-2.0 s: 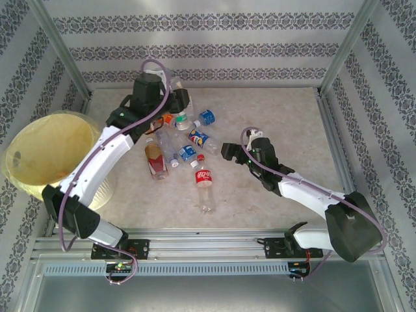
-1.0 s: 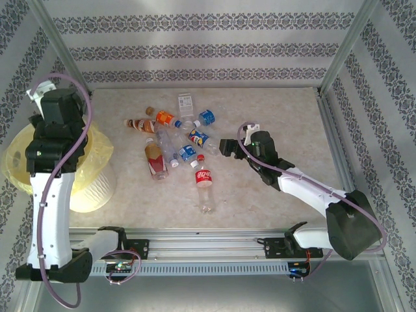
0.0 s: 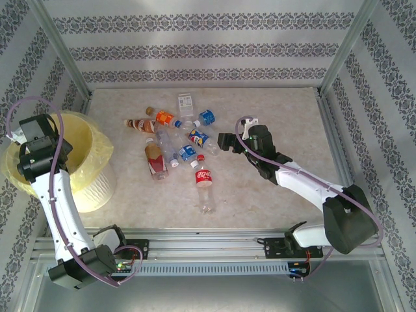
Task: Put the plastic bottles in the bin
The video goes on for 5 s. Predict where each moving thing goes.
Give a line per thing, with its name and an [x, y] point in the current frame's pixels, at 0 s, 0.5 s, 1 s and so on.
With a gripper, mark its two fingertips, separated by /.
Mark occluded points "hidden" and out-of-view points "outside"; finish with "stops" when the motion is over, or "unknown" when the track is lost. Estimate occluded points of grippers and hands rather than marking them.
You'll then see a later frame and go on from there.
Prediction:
tea bottle with red and gold label: [156, 159] [156, 159] [156, 159] [156, 159] [156, 159] [156, 159] [156, 159] [156, 158] [152, 143] [138, 104] [95, 97]
robot's left gripper: [38, 162]/[55, 146] [39, 163]/[61, 142] [43, 143]/[67, 121] [98, 120]/[123, 107] [149, 121]/[174, 116] [142, 162]/[165, 156] [146, 162]/[165, 156] [148, 162]/[164, 158] [147, 148]/[161, 145] [133, 103]/[149, 100] [93, 94]/[112, 89]
robot's right gripper: [221, 135]/[242, 134] [220, 135]/[239, 134] [217, 138]/[237, 136] [210, 144]/[228, 138] [218, 140]/[238, 135] [232, 133]/[254, 131] [232, 133]/[254, 131] [232, 134]/[254, 132] [232, 133]/[254, 131] [233, 129]/[255, 127] [233, 128]/[255, 126]

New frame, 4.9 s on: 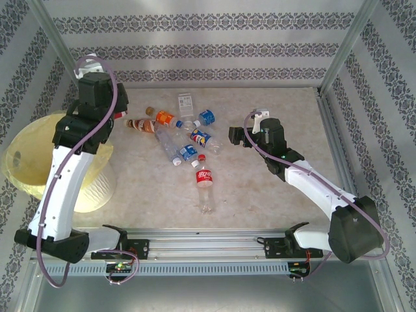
tea bottle with red and gold label: [104, 92] [32, 126] [27, 162] hidden hidden hidden [64, 173] stops
robot's left gripper: [98, 94]/[116, 89] [33, 127]/[49, 114] [18, 168]/[31, 151] [23, 175]/[41, 152] [39, 162]/[60, 138] [91, 122]/[115, 108] [144, 116]/[167, 107] [149, 138]/[170, 128] [148, 142]/[165, 132] [153, 143]/[165, 136] [153, 141]/[163, 135]
robot's right gripper: [233, 128]/[255, 126] [230, 123]/[251, 121] [226, 120]/[247, 117] [225, 120]/[247, 117] [224, 123]/[244, 120] [214, 137]/[232, 132] [209, 142]/[227, 136] [216, 136]/[236, 130] [222, 136]/[243, 129] [229, 135]/[251, 129] [230, 135]/[253, 128]

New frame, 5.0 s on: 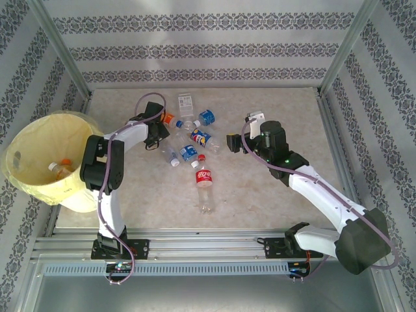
clear bottle with white cap: [165, 146] [164, 135] [162, 115] [129, 97] [82, 105] [63, 132] [74, 149] [77, 153] hidden [79, 151] [79, 151]
robot's left gripper: [153, 141]/[163, 134] [154, 127]/[163, 120] [157, 102]/[166, 95] [117, 72]/[131, 67] [47, 84]/[66, 77] [36, 116]/[53, 108] [47, 123]/[71, 114] [54, 119]/[78, 107] [80, 112]/[107, 101] [124, 95]/[152, 89] [153, 109]/[177, 102]
robot's right gripper: [230, 135]/[253, 128] [232, 134]/[254, 127] [231, 130]/[253, 124] [230, 130]/[252, 123] [228, 131]/[250, 125] [227, 131]/[249, 125] [225, 131]/[246, 125] [225, 131]/[246, 125] [226, 130]/[247, 124] [227, 131]/[248, 125] [223, 140]/[242, 130]

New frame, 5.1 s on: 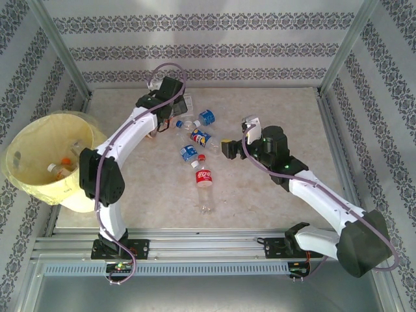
brown coffee bottle: [139, 129] [139, 129] [139, 129] [139, 129] [140, 126] [145, 112] [146, 98] [120, 83] [67, 95] [46, 119] [52, 138]
robot's left gripper: [154, 113]/[177, 105] [136, 123]/[154, 109] [134, 134]/[148, 118] [135, 134]/[145, 121] [137, 135]/[144, 125] [139, 115]/[147, 106] [151, 97]/[161, 89] [126, 82]/[137, 73] [63, 94]/[73, 80] [31, 128]/[36, 111] [39, 137]/[45, 110]
robot's right gripper: [223, 141]/[242, 131] [223, 143]/[242, 133] [224, 144]/[243, 134] [227, 145]/[246, 135] [227, 146]/[247, 135] [226, 147]/[245, 136] [225, 147]/[245, 136] [221, 147]/[239, 137] [214, 143]/[233, 133] [213, 144]/[231, 133] [211, 142]/[229, 131]

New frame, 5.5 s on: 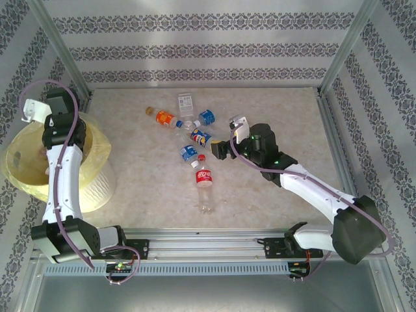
Coca-Cola bottle with red cap: [205, 185] [205, 185] [205, 185] [205, 185] [208, 184] [213, 166] [212, 144] [210, 122] [195, 108] [171, 98] [135, 91]
robot's left gripper: [52, 126]/[60, 99] [85, 99]/[102, 77] [137, 88]/[159, 75] [146, 99]/[168, 87] [147, 102]/[170, 93] [159, 108]/[181, 105] [185, 117]/[198, 123] [208, 124]/[220, 135] [206, 121]/[215, 127] [180, 114]/[192, 117] [132, 101]/[149, 101]
robot's right gripper: [212, 142]/[231, 132] [221, 143]/[240, 135] [211, 155]/[231, 152] [199, 176]/[220, 173] [200, 176]/[215, 174] [205, 155]/[218, 155] [213, 121]/[224, 124] [206, 102]/[215, 105] [206, 102]/[219, 107] [224, 98]/[239, 97] [232, 104]/[250, 106]

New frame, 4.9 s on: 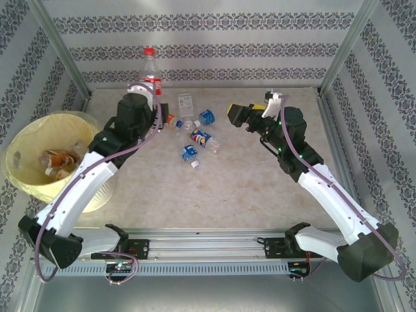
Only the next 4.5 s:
Coca-Cola bottle with red cap: [151, 91] [72, 93] [64, 130] [63, 157] stops
robot's left gripper: [148, 104]/[163, 105] [72, 111]/[89, 105] [52, 143]/[77, 131] [59, 144]/[87, 131] [79, 134]/[104, 120] [117, 116]/[142, 105] [160, 127]/[182, 117] [173, 146]/[192, 137] [179, 142]/[193, 134] [181, 143]/[191, 137]
robot's right gripper: [231, 105]/[249, 106] [233, 102]/[250, 105] [232, 102]/[249, 107] [231, 103]/[248, 108] [234, 108]/[252, 113] [237, 108]/[254, 114] [240, 110]/[258, 116] [244, 112]/[262, 118] [246, 113]/[264, 120] [241, 118]/[260, 120]

